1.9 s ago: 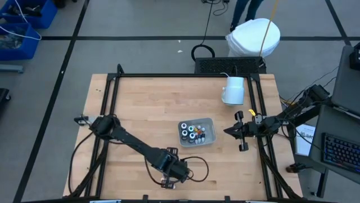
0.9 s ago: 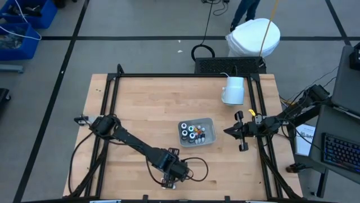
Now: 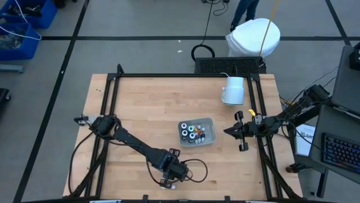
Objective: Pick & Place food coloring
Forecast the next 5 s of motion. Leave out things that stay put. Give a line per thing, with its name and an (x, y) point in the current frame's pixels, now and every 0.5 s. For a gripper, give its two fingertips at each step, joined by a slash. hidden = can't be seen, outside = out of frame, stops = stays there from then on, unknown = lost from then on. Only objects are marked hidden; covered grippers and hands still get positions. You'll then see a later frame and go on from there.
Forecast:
robot's left gripper: (176, 167)/(174, 173) (175, 166)/(173, 172) (174, 167)/(173, 171) (171, 162)/(171, 166) (185, 145)/(185, 148) (200, 129)/(200, 132) (202, 127)/(202, 130) (201, 130)/(200, 133) stops
robot's right gripper: (223, 131)/(223, 131) (223, 131)/(223, 131) (223, 131)/(223, 131) (223, 131)/(223, 131) (223, 131)/(223, 131) (223, 122)/(223, 122) (222, 121)/(222, 121) (222, 129)/(222, 129) (215, 134)/(215, 134) (209, 141)/(209, 141) (211, 144)/(211, 144)

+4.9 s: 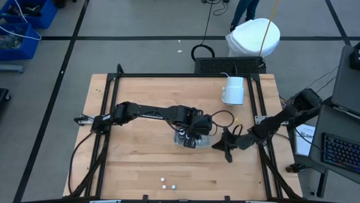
robot's left gripper: (199, 130)/(198, 133) (202, 127)/(201, 130) (198, 130)/(197, 132) (199, 132)/(199, 135) (200, 132)/(199, 135) (201, 136)/(200, 139) (200, 137)/(199, 140) (201, 135)/(199, 140) (188, 128)/(184, 138) (158, 164)/(158, 164) (155, 173)/(155, 173)
robot's right gripper: (211, 147)/(211, 147) (213, 141)/(213, 141) (214, 139)/(214, 139) (214, 139)/(214, 139) (214, 139)/(214, 139) (214, 139)/(214, 139) (214, 139)/(214, 139) (214, 139)/(214, 139) (214, 139)/(214, 139) (214, 139)/(214, 139) (214, 134)/(214, 134)

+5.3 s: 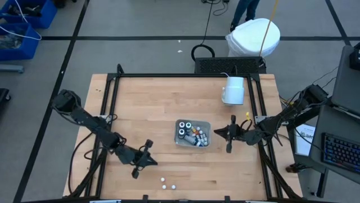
robot's left gripper: (158, 165)/(158, 165) (158, 163)/(158, 164) (164, 155)/(164, 156) (185, 153)/(185, 153) (196, 144)/(193, 147) (196, 133)/(191, 140) (195, 134)/(191, 140) (190, 134)/(185, 140) (192, 136)/(186, 142) (193, 140)/(190, 144) (193, 141)/(192, 141)
robot's right gripper: (214, 131)/(214, 131) (210, 137)/(210, 137) (210, 134)/(210, 134) (210, 134)/(210, 134) (211, 139)/(211, 139) stops

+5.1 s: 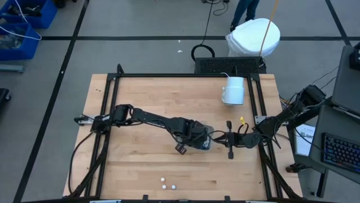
dark food coloring bottle with white cap: hidden hidden hidden hidden hidden (202, 155) (195, 152) (187, 149) (181, 148) stops
robot's left gripper: (193, 141)/(193, 141) (193, 137)/(189, 142) (194, 139)/(190, 145) (194, 139)/(190, 143) (196, 140)/(194, 143) (202, 145)/(200, 149) (193, 154)/(190, 157) (186, 141)/(184, 146) (184, 148)/(183, 153) stops
robot's right gripper: (212, 140)/(212, 140) (212, 140)/(212, 140) (212, 140)/(212, 140) (212, 140)/(212, 140) (212, 140)/(212, 140) (212, 140)/(212, 140) (212, 140)/(212, 140) (208, 141)/(208, 138) (186, 153)/(187, 140) (182, 151)/(182, 139) (181, 154)/(181, 142)

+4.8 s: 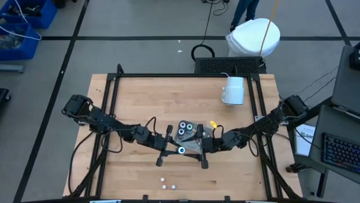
dark food coloring bottle with white cap: (181, 151) (182, 149) (182, 149) (182, 150) (182, 151) (183, 153) (187, 143) (190, 136) stops
robot's left gripper: (184, 149)/(183, 153) (185, 146)/(184, 151) (185, 147)/(184, 151) (185, 147)/(183, 152) (186, 141)/(183, 156) (175, 145)/(169, 163) (144, 139)/(144, 139) stops
robot's right gripper: (182, 153)/(181, 141) (179, 152)/(178, 140) (179, 153)/(179, 144) (180, 153)/(179, 148) (179, 154)/(179, 149) (180, 156)/(179, 150) (185, 144)/(186, 139) (186, 135)/(188, 131) stops

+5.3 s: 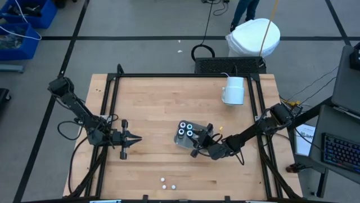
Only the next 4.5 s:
robot's left gripper: (142, 138)/(142, 140) (142, 138)/(142, 140) (142, 138)/(142, 140) (142, 139)/(142, 141) (142, 141)/(142, 143) (142, 144)/(142, 145) (148, 136)/(148, 136) (160, 133)/(161, 133) (172, 133)/(172, 133) (174, 138)/(174, 139)
robot's right gripper: (187, 134)/(189, 130) (185, 134)/(188, 130) (186, 133)/(188, 130) (186, 133)/(188, 129) (184, 135)/(188, 129) (188, 138)/(191, 131) (202, 154)/(202, 154) (215, 164)/(215, 164) (218, 146)/(218, 146) (211, 140)/(211, 140)

